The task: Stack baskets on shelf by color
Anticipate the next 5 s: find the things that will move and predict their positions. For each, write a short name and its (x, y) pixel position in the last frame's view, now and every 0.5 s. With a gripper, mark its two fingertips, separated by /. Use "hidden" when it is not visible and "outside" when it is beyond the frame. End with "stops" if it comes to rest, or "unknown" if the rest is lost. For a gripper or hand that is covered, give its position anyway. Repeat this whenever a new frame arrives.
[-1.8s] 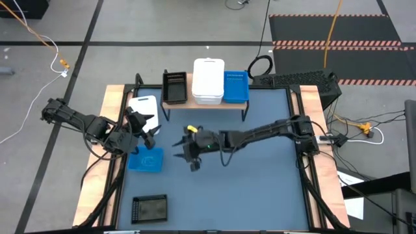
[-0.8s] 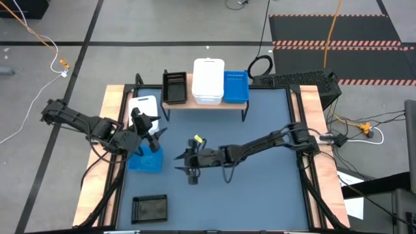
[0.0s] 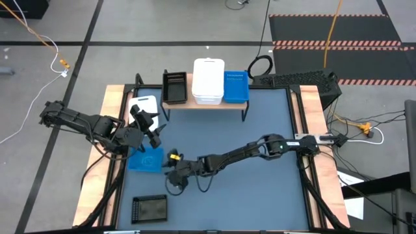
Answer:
blue plastic basket: (146, 159) (145, 159) (143, 158) (150, 154) (175, 131) (204, 104) (215, 99) (226, 94) (237, 88) stops
robot's left gripper: (160, 114)/(167, 124) (160, 114)/(167, 124) (159, 109)/(166, 119) (159, 109)/(166, 119) (152, 111)/(160, 119) stops
robot's right gripper: (164, 172)/(162, 165) (163, 165)/(159, 160) (159, 165)/(155, 161) (163, 163)/(162, 163) (184, 171)/(184, 171) (205, 120)/(205, 120) (229, 87)/(229, 86) (235, 91)/(235, 91) (235, 94)/(236, 91) (225, 107)/(227, 100) (197, 165)/(196, 158)

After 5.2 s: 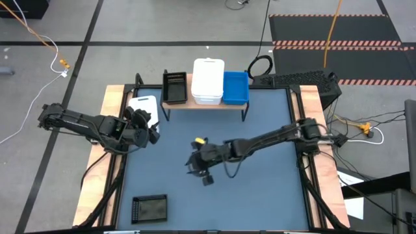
blue plastic basket: (235, 87) (235, 87) (235, 87) (235, 87) (235, 87) (235, 87) (240, 89) (245, 90) (250, 90) (251, 90) (254, 90)
white plastic basket: (144, 116) (144, 116) (144, 116) (144, 116) (144, 116) (148, 117) (151, 133) (160, 144) (169, 155) (167, 154) (164, 152)
small wooden shelf: (205, 94) (205, 94) (205, 94) (205, 94) (205, 94) (205, 94) (210, 99) (216, 105) (221, 110) (222, 111) (225, 109)
black plastic basket: (175, 87) (175, 87) (175, 87) (175, 87) (175, 87) (175, 87) (178, 96) (186, 105) (194, 113) (196, 115) (196, 111)
stack of white baskets: (208, 81) (208, 81) (208, 81) (208, 81) (208, 81) (208, 81) (212, 86) (218, 92) (224, 97) stops
blue plastic basket: (235, 88) (235, 88) (235, 88) (235, 88) (235, 88) (235, 88) (240, 90) (245, 90) (250, 91) (251, 91) (254, 91)
robot's left gripper: (151, 114)/(159, 122) (144, 115)/(153, 122) (140, 114)/(149, 120) (139, 110)/(148, 115) (143, 107)/(153, 114) (144, 109)/(153, 115) (144, 113)/(153, 119) (142, 115)/(151, 122) (142, 115)/(150, 122) (142, 115)/(150, 122) (135, 116)/(144, 122)
robot's right gripper: (187, 171)/(185, 164) (153, 147)/(153, 140) (154, 129)/(156, 122) (152, 131)/(153, 125) (154, 130)/(155, 124) (155, 138)/(155, 132) (159, 151)/(159, 151) (180, 170)/(179, 169) (190, 182)/(188, 180) (170, 171)/(169, 164) (194, 160)/(194, 154)

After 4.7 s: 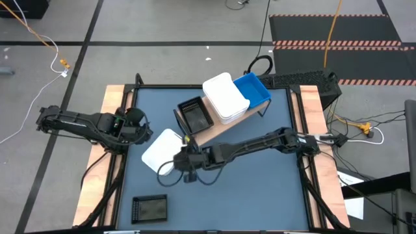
white plastic basket: (164, 152) (164, 152) (164, 152) (164, 152) (164, 152) (164, 152) (164, 153) (183, 154) (191, 155) (192, 155) (209, 159)
small wooden shelf: (222, 111) (226, 107) (222, 99) (219, 95) stops
black plastic basket: (196, 115) (197, 109) (191, 93) (189, 85) stops
stack of white baskets: (226, 98) (229, 95) (224, 87) (221, 83) stops
robot's right gripper: (177, 160)/(177, 154) (196, 148)/(196, 143) (187, 129)/(187, 124) (184, 118)/(184, 113) (167, 147)/(168, 142) (157, 172)/(157, 166) (161, 181)/(160, 173) (183, 182)/(182, 180) (171, 171)/(173, 163) (177, 176)/(179, 169) (204, 190)/(203, 188)

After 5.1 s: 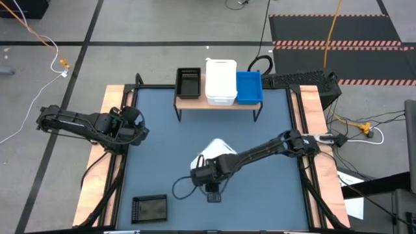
white plastic basket: (214, 160) (219, 162) (229, 170) (241, 181) (250, 190) (251, 190) (251, 190) (249, 189) (238, 186) (222, 189) (205, 192)
robot's left gripper: (134, 115)/(144, 121) (135, 115)/(144, 121) (134, 115)/(144, 121) (134, 115)/(144, 121) (136, 115)/(145, 121) (183, 133)/(185, 145) (230, 158)/(229, 170) (238, 164)/(237, 175) (228, 161)/(228, 161) (216, 148)/(216, 148) (205, 165)/(205, 165)
robot's right gripper: (208, 188)/(207, 184) (202, 181)/(204, 174) (230, 186)/(230, 184) (233, 189)/(234, 181) (252, 203)/(249, 195) (250, 181)/(251, 173) (262, 185)/(264, 177) (267, 189)/(270, 182) (259, 188)/(261, 180) (247, 167)/(250, 160) (233, 178)/(231, 170)

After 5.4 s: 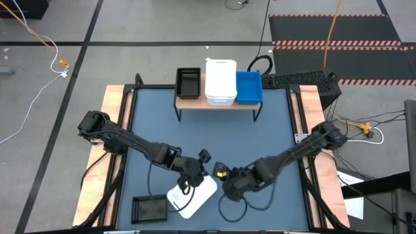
white plastic basket: (192, 194) (191, 194) (191, 194) (190, 195) (186, 198) (185, 200) (191, 194) (203, 159) (215, 101) (223, 67) (222, 66)
black plastic basket: (150, 209) (146, 210) (143, 211) stops
robot's left gripper: (207, 174)/(207, 174) (202, 184)/(202, 184) (208, 178)/(206, 180) (186, 150)/(186, 158) (172, 133)/(175, 141) (172, 131)/(175, 139) (173, 128)/(176, 135) (172, 127)/(176, 135) (175, 123)/(179, 130) (175, 116)/(180, 123) (175, 116)/(180, 123)
robot's right gripper: (224, 178)/(219, 175) (221, 178)/(217, 178) (230, 176)/(226, 175) (214, 180)/(210, 180) (208, 181)/(205, 182) (208, 186)/(203, 187) (206, 187)/(201, 189) (208, 182)/(208, 182) (218, 100)/(218, 100) (220, 90)/(220, 90) (222, 89)/(222, 88)

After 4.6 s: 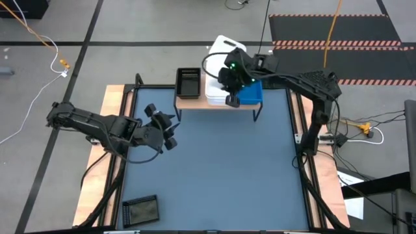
white plastic basket: (224, 60) (222, 68) (221, 77) stops
black plastic basket: (140, 211) (140, 211) (140, 211) (140, 211) (140, 211) (140, 211) (141, 212) (142, 212) (142, 213) (145, 216) (149, 220)
robot's left gripper: (175, 116)/(180, 123) (176, 116)/(180, 123) (176, 117)/(180, 124) (160, 152)/(162, 159) (150, 184)/(150, 192) (145, 189)/(145, 197) (141, 186)/(142, 194) (148, 181)/(149, 188) (139, 188)/(141, 195) (130, 195)/(132, 202) (156, 181)/(158, 188)
robot's right gripper: (221, 89)/(221, 89) (222, 91)/(222, 89) (220, 93)/(221, 86) (220, 112)/(220, 106) (197, 170)/(195, 163) (165, 193)/(162, 188) (163, 202)/(159, 199) (164, 204)/(160, 201) (165, 209)/(160, 206) (164, 212)/(160, 209) (173, 210)/(168, 207)

